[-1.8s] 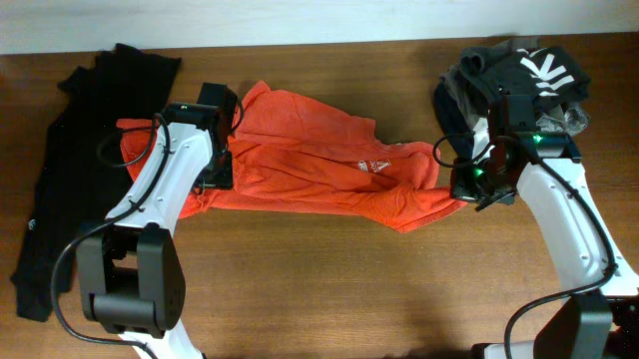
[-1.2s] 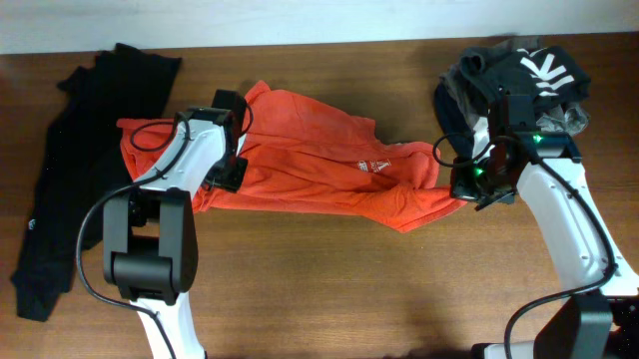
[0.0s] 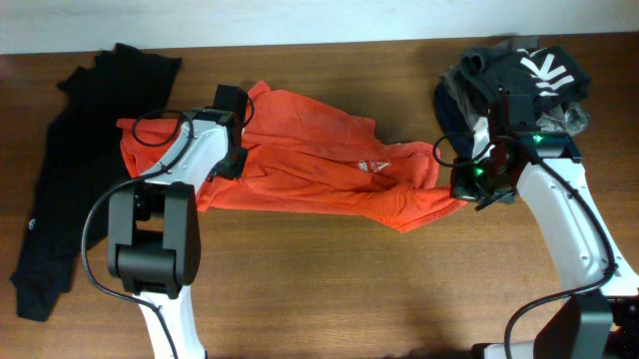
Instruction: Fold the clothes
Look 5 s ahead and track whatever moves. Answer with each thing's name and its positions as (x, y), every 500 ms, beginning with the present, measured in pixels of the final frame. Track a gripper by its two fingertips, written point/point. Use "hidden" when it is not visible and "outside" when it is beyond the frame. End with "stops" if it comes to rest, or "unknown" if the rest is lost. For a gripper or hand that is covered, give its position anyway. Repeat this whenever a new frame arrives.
red T-shirt with white print: (290, 164) (290, 164) (288, 160) (302, 135) (334, 128) (290, 150) (296, 119) (303, 88) (317, 44) (337, 39) (334, 80)
robot's left gripper: (207, 166)/(222, 170) (214, 167)/(214, 167) (195, 141)/(195, 141) (145, 58)/(145, 58) (29, 43)/(29, 43) outside outside outside outside (114, 7)/(114, 7) (117, 67)/(117, 67)
robot's right gripper: (459, 190)/(459, 190) (459, 190)/(459, 190) (468, 170)/(468, 170) (499, 127)/(500, 127) (592, 102)/(592, 102) (621, 116)/(622, 116) outside outside outside (531, 8)/(532, 8) (517, 66)/(518, 66)

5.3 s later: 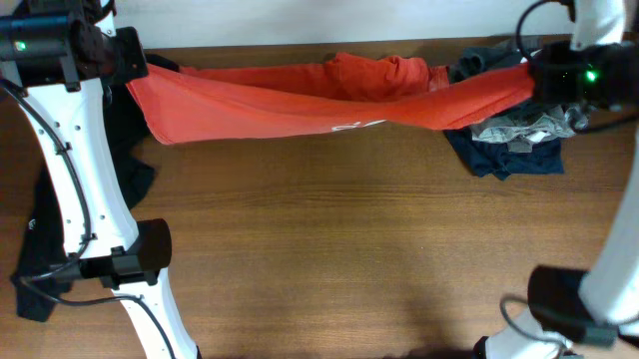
red T-shirt with white print: (329, 98) (334, 126) (330, 143) (325, 159) (322, 158) (319, 153) (316, 148) stops
robot's left gripper: (121, 67)/(121, 67) (125, 116)/(125, 116) (136, 164)/(136, 164) (152, 185)/(152, 185) (164, 190)/(164, 190) (149, 178)/(149, 178) (148, 175)/(148, 175) (146, 166)/(146, 166) (154, 171)/(157, 170) (135, 162)/(176, 150) (119, 84)/(169, 75)
robot's right gripper: (531, 70)/(531, 70) (517, 150)/(518, 150) (517, 207)/(517, 207) (495, 230)/(495, 230) (481, 206)/(481, 206) (472, 180)/(472, 181) (472, 147)/(472, 147) (470, 122)/(471, 122) (460, 132)/(461, 132) (447, 138)/(479, 141) (426, 94)/(463, 88)

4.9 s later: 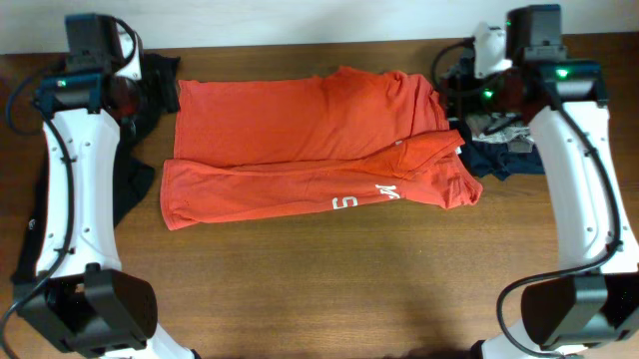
robot's left gripper: (123, 101)/(170, 93) (153, 72)/(195, 66) (167, 81)/(206, 76) (173, 91)/(209, 86) (184, 95)/(204, 93) (192, 100)/(192, 100) (192, 118)/(192, 118) stops
robot's right gripper: (436, 97)/(473, 93) (415, 101)/(451, 94) (416, 104)/(452, 98) (416, 104)/(452, 98) (417, 104)/(451, 98) (416, 72)/(444, 66) (390, 72)/(421, 67) (404, 75)/(434, 76) (405, 76)/(432, 81) (409, 76)/(424, 79) (410, 85)/(412, 85)

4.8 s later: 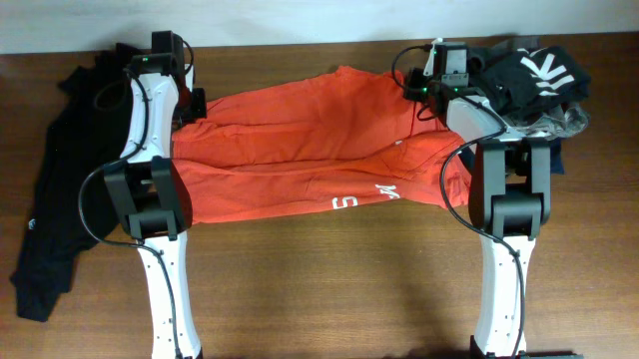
red T-shirt with white print: (315, 149) (315, 149) (305, 144) (303, 151) (306, 161) (305, 166) stops
robot's left gripper: (191, 120)/(191, 120) (190, 118)/(190, 118) (160, 94)/(160, 94) (160, 111)/(160, 111) (162, 128)/(162, 128) (164, 171)/(164, 171) (122, 181)/(167, 176) (135, 168)/(178, 158) (92, 133)/(140, 116) (138, 158)/(177, 137) (159, 185)/(194, 167)
robot's right gripper: (405, 79)/(420, 82) (414, 92)/(414, 92) (431, 54)/(431, 54) (438, 92)/(438, 92) (445, 119)/(445, 119) (442, 150)/(444, 150) (449, 152)/(458, 153) (438, 113)/(462, 114) (437, 102)/(467, 103) (450, 83)/(490, 81) (438, 101)/(477, 98)

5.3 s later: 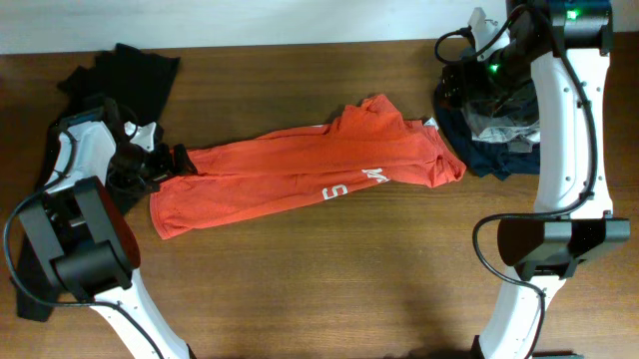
red T-shirt with white print: (301, 168) (301, 168) (301, 168) (303, 167) (288, 164) (283, 161) (308, 159) (319, 159) stops
robot's left gripper: (160, 190)/(196, 174) (154, 198)/(193, 184) (154, 198)/(192, 187) (185, 190)/(185, 190) (150, 164)/(151, 164) (161, 147)/(162, 147) (237, 135)/(238, 135) (271, 153)/(277, 155) (250, 132)/(284, 143) (228, 144)/(256, 156) (236, 153)/(257, 163)
robot's right gripper: (438, 101)/(477, 99) (438, 101)/(477, 99) (438, 101)/(477, 99) (438, 101)/(477, 99) (434, 112)/(472, 111) (431, 122)/(467, 121) stops

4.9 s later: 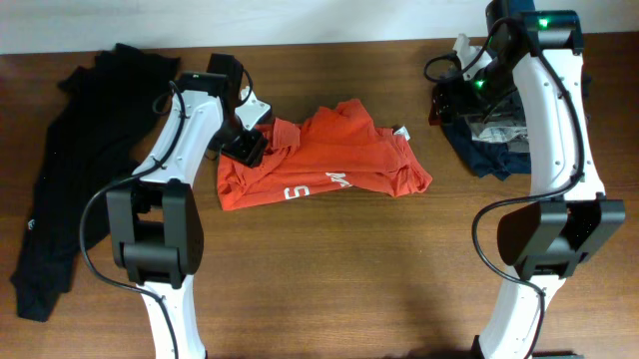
red T-shirt with white print: (319, 159) (319, 159) (321, 158) (321, 158) (321, 158) (321, 158) (321, 158) (322, 158) (324, 158) (327, 158) (364, 165)
robot's left gripper: (232, 150)/(258, 162) (250, 159)/(250, 159) (298, 172)/(298, 172) (299, 167)/(329, 192) (261, 100)/(303, 118) (221, 97)/(266, 107) (218, 99)/(263, 109) (217, 99)/(263, 109) (217, 99)/(263, 109) (216, 99)/(262, 109) (210, 97)/(256, 108)
robot's right gripper: (430, 122)/(467, 120) (430, 122)/(467, 120) (430, 122)/(467, 120) (430, 122)/(467, 121) (417, 136)/(452, 134) (386, 156)/(419, 152) (396, 153)/(422, 151) (400, 156)/(411, 155) (394, 158)/(424, 156) (404, 157)/(408, 157) (446, 169)/(448, 169)

